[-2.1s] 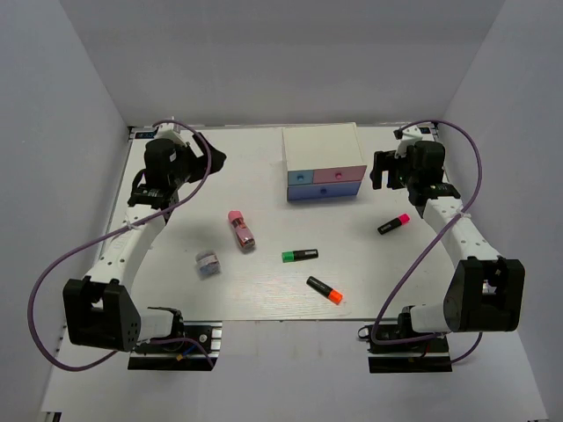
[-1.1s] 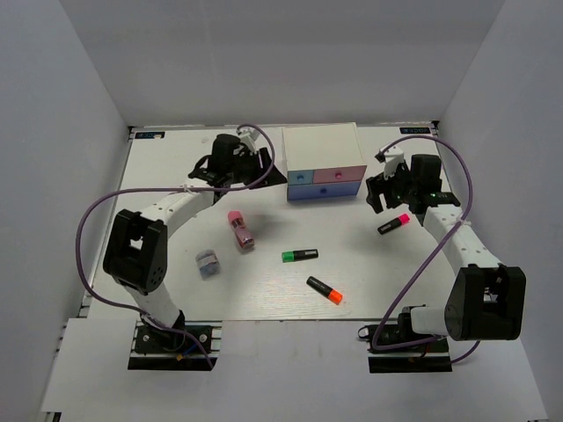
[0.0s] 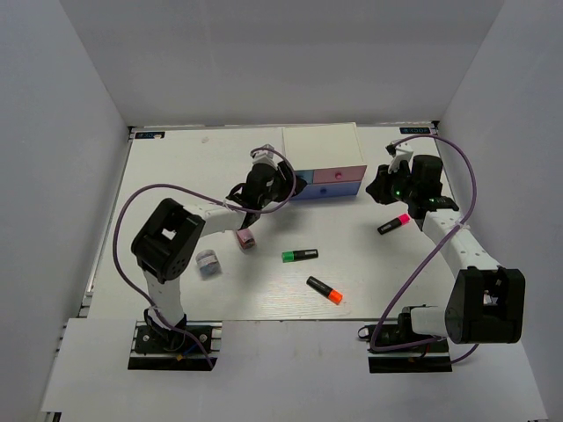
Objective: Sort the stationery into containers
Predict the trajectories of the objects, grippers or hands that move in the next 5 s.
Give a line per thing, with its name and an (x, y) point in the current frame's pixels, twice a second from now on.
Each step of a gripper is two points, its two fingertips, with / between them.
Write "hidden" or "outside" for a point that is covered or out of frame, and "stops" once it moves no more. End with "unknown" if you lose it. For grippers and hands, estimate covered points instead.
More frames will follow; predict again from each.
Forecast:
small light blue drawer: (300, 175) (301, 174) (301, 174) (302, 176) (309, 184) stops
robot's left gripper: (293, 186)/(305, 182) (296, 182)/(305, 179) (300, 179)/(304, 177) (303, 184)/(307, 182) (310, 198)/(313, 197) (314, 214)/(314, 214) (307, 207)/(316, 206) (310, 177)/(325, 180) (317, 184)/(326, 196) (315, 190)/(320, 199) (313, 203)/(315, 206)
robot's right gripper: (367, 188)/(370, 187) (368, 188)/(371, 187) (368, 189)/(372, 188) (368, 189)/(372, 188) (367, 190)/(372, 188) (352, 193)/(362, 178) (343, 182)/(349, 163) (341, 178)/(344, 164) (341, 176)/(343, 167) stops

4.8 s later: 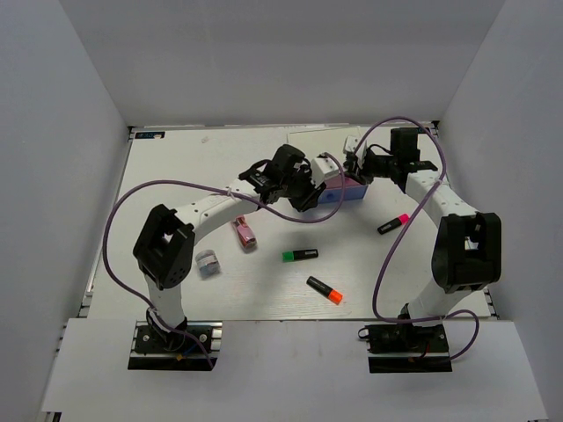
robot's left gripper: (313, 198)/(317, 205) (314, 206)/(314, 206) (312, 212)/(313, 213) (299, 172)/(313, 187) (287, 174)/(302, 174) (287, 191)/(300, 176) (284, 187)/(301, 166) (284, 179)/(303, 167) (284, 185)/(300, 176) (290, 185)/(303, 180) (295, 189)/(306, 185)

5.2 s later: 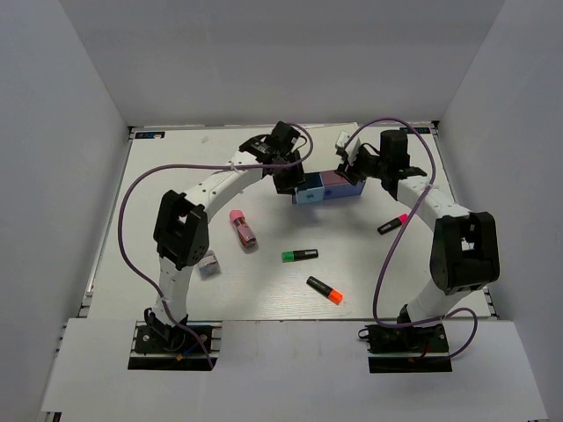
small clear jar of clips: (208, 264) (208, 264) (208, 264) (208, 264) (208, 264) (208, 264) (208, 264) (207, 263) (207, 261) (207, 257) (215, 235)
robot's left gripper: (296, 193)/(307, 190) (294, 202)/(311, 196) (291, 184)/(314, 177) (256, 200)/(280, 187) (233, 226)/(256, 213) (231, 232)/(252, 223) (210, 243)/(235, 228) (205, 265)/(212, 235) (205, 265)/(206, 237) (204, 272)/(202, 245) (205, 248)/(207, 232)
robot's right gripper: (335, 172)/(341, 158) (334, 171)/(341, 156) (337, 179)/(345, 160) (355, 187)/(357, 185) (346, 216)/(359, 193) (345, 217)/(359, 195) (345, 219)/(359, 198) stops

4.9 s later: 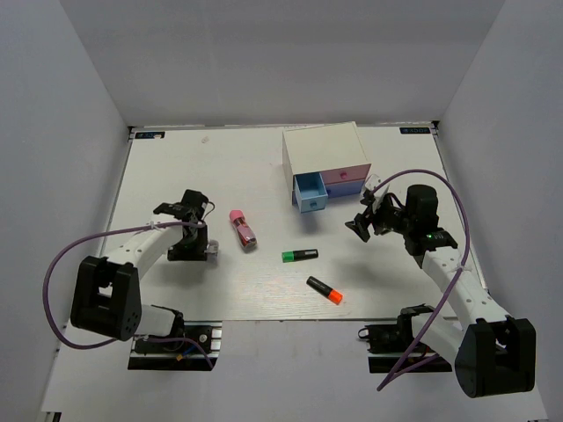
small clear jar of clips: (208, 251) (245, 176) (297, 155) (307, 176) (309, 182) (310, 184) (311, 188) (311, 191) (311, 191) (311, 189) (309, 181)
robot's left gripper: (204, 258)/(205, 242) (239, 177)/(249, 165) (291, 151)/(304, 146) (302, 174)/(317, 168) (300, 177)/(315, 171) (303, 182)/(318, 176) (301, 182)/(320, 175) (310, 173)/(318, 170) (269, 193)/(292, 184) (242, 214)/(267, 200) (236, 224)/(260, 208)
robot's right gripper: (345, 222)/(360, 202) (345, 220)/(359, 200) (346, 216)/(359, 198) (347, 211)/(362, 194) (348, 211)/(363, 194) (348, 211)/(363, 194) (348, 211)/(363, 194) (349, 204)/(349, 204) (328, 200)/(328, 200) (324, 210)/(324, 210) (313, 191)/(313, 191)

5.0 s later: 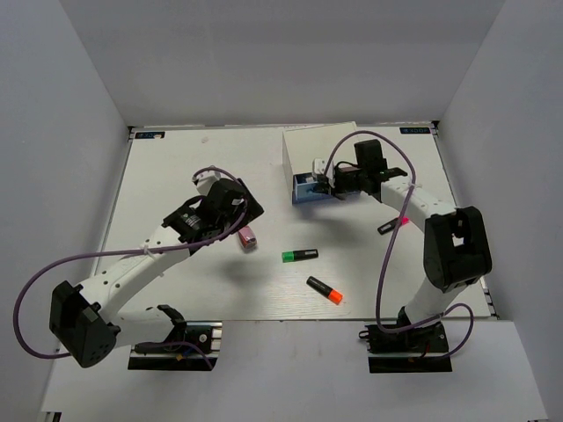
pink drawer: (343, 173) (343, 173) (343, 173) (343, 173) (343, 173) (343, 175) (345, 182) (347, 187) stops
robot's left gripper: (235, 224)/(260, 208) (234, 224)/(258, 207) (233, 225)/(257, 209) (243, 225)/(269, 213) (245, 221)/(270, 209) (245, 220)/(271, 208) (262, 211)/(287, 202) (283, 208)/(300, 208) (299, 232)/(306, 237) (299, 247)/(309, 260) (296, 251)/(301, 258)
robot's right gripper: (313, 190)/(313, 190) (309, 182)/(309, 182) (315, 210)/(323, 185) (342, 185)/(347, 183) (339, 176)/(346, 176) (340, 176)/(344, 177) (344, 197)/(348, 197) (338, 214)/(349, 213) (340, 225)/(342, 223) (355, 211)/(357, 208) (364, 208)/(368, 204)

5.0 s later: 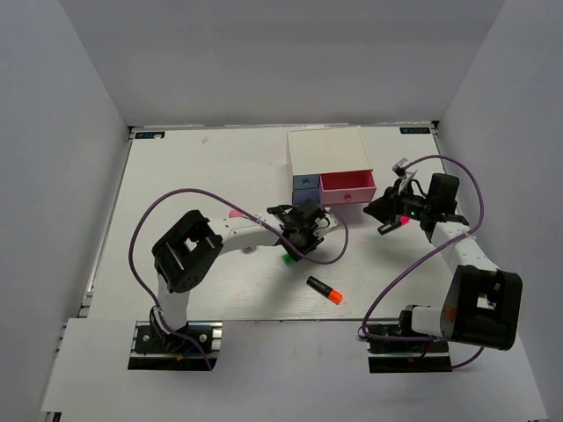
pink-capped black highlighter: (393, 224) (393, 224) (393, 224) (393, 224) (393, 224) (393, 224) (393, 224) (393, 224) (393, 222) (390, 212) (371, 181)
robot's left gripper: (296, 251)/(301, 258) (317, 212)/(323, 218) (348, 170)/(352, 179) (345, 169)/(349, 177) (340, 165)/(349, 189) (342, 151)/(356, 178) (293, 132)/(324, 146) (259, 196)/(287, 191) (268, 200)/(295, 202) (293, 214)/(309, 235) (298, 223)/(311, 245)
robot's right gripper: (364, 208)/(368, 204) (375, 201)/(392, 191) (382, 201)/(396, 193) (384, 203)/(399, 194) (385, 204)/(403, 191) (398, 192)/(407, 173) (393, 227)/(393, 209) (391, 232)/(388, 214) (389, 235)/(388, 230) (388, 214)/(388, 206) (360, 185)/(360, 176)

